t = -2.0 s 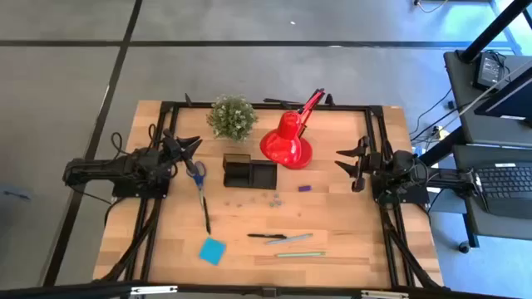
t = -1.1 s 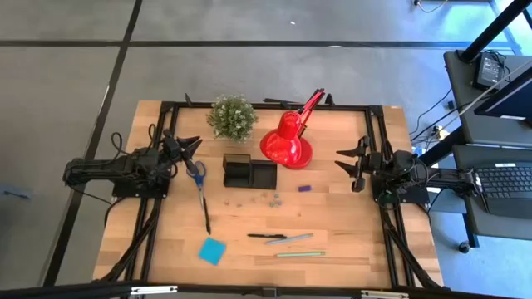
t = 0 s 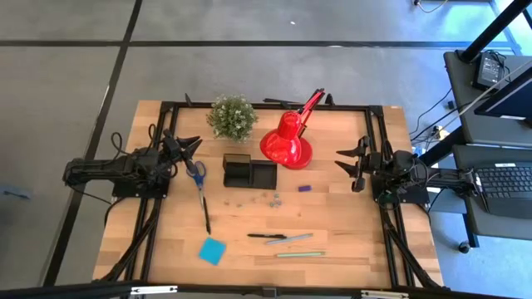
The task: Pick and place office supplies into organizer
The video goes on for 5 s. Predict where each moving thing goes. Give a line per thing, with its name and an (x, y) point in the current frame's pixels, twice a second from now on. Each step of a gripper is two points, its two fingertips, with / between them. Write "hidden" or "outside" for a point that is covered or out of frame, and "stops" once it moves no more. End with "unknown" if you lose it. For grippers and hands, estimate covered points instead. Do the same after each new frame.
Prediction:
robot's left gripper: (201, 137)/(202, 140) (201, 137)/(202, 140) (201, 137)/(202, 140) (201, 137)/(202, 140) (201, 137)/(202, 140) (200, 137)/(202, 140) (205, 144)/(208, 151) (205, 144)/(208, 152) (208, 144)/(210, 152) (203, 137)/(208, 143) (186, 160)/(193, 161)

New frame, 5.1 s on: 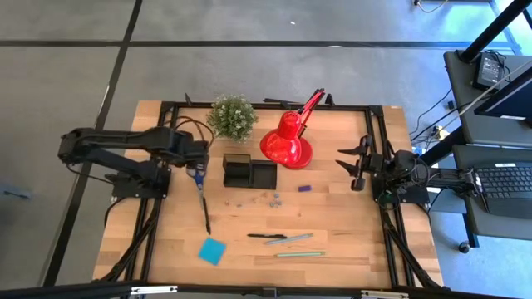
black desk organizer: (249, 172) (249, 172) (249, 172) (249, 171) (245, 164) (242, 159) stops
robot's left gripper: (185, 161)/(192, 162) (186, 163)/(193, 164) (197, 170)/(204, 170) (183, 168)/(190, 170) (185, 167)/(192, 167) (191, 166)/(198, 166) (193, 170)/(199, 170) (192, 170)/(199, 170) (192, 166)/(198, 167) (194, 166)/(201, 166) (198, 173)/(205, 172)

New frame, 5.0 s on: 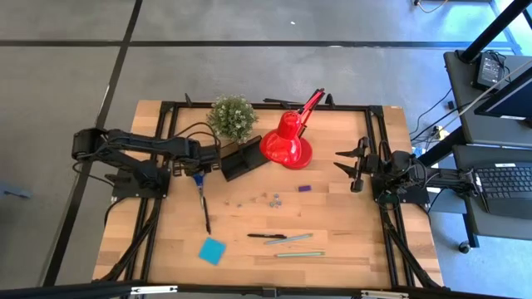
blue-handled scissors: (198, 182) (198, 182) (198, 182) (198, 182) (198, 182) (199, 182) (197, 183) (203, 182) (220, 177) (236, 141) (237, 140)
robot's left gripper: (198, 173)/(205, 172) (193, 171)/(200, 171) (192, 171)/(200, 170) (192, 172)/(200, 171) (192, 174)/(200, 173) (193, 172)/(199, 171) (194, 171)/(198, 171) (199, 174)/(204, 174) (231, 164)/(233, 167) (238, 134)/(240, 139) (234, 133)/(237, 138)

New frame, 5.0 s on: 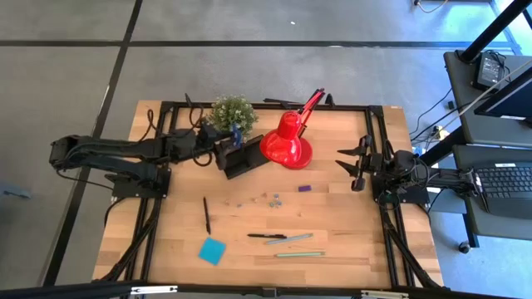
blue-handled scissors: (237, 140) (232, 142) (234, 145) (234, 145) (233, 147) (230, 148) stops
black desk organizer: (244, 157) (238, 156) (232, 159) stops
robot's left gripper: (234, 133)/(237, 138) (231, 137)/(234, 140) (233, 141)/(236, 144) (232, 140)/(235, 144) (230, 141)/(233, 144) (230, 140)/(233, 145) (230, 140)/(233, 145) (228, 139)/(231, 144) (224, 142)/(228, 147) (220, 145)/(225, 152) (219, 156)/(222, 163)

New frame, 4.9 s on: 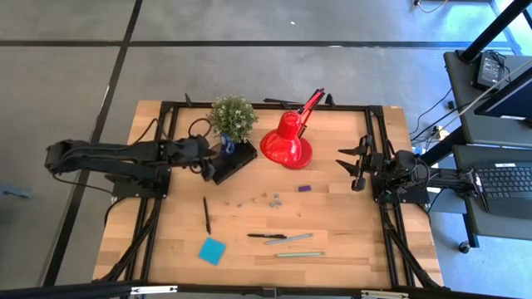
blue-handled scissors: (228, 148) (228, 148) (228, 148) (228, 148) (228, 148) (230, 149) (235, 151) (240, 152) stops
black desk organizer: (229, 159) (229, 159) (229, 159) (229, 159) (229, 159) (231, 160) (235, 161) (239, 162) stops
robot's left gripper: (218, 154)/(222, 161) (231, 164)/(233, 172) (228, 173)/(232, 180) (228, 178)/(232, 185) (221, 177)/(226, 183) (221, 180)/(223, 184) (222, 181)/(222, 182) (222, 179)/(222, 179) (222, 178)/(222, 178) (222, 175)/(222, 181) (226, 171)/(226, 178)

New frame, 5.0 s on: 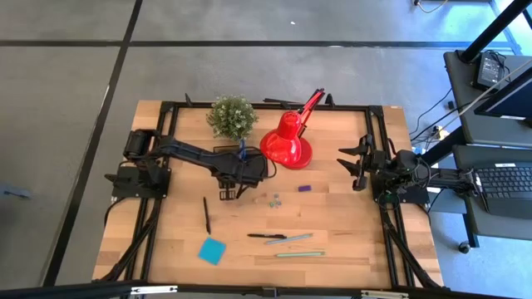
robot's left gripper: (226, 171)/(226, 178) (232, 187)/(234, 194) (216, 214)/(223, 217) (209, 224)/(217, 224) (206, 228)/(214, 228) (201, 228)/(209, 228) (204, 226)/(211, 225) (206, 226)/(212, 226) (206, 225)/(210, 225) (210, 224)/(213, 224) (229, 208)/(232, 209)

